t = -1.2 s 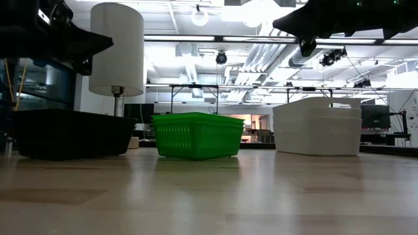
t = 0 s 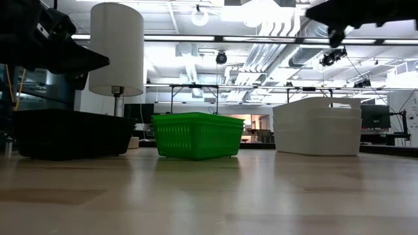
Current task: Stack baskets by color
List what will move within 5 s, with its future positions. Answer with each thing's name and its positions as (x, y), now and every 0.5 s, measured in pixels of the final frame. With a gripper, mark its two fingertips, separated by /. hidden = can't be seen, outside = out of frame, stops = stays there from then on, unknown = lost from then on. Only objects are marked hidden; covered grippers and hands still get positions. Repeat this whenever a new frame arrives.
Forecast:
robot's right gripper: (303, 16)/(303, 16) (323, 19)/(323, 19) (325, 56)/(325, 56) (330, 60)/(330, 60) stops

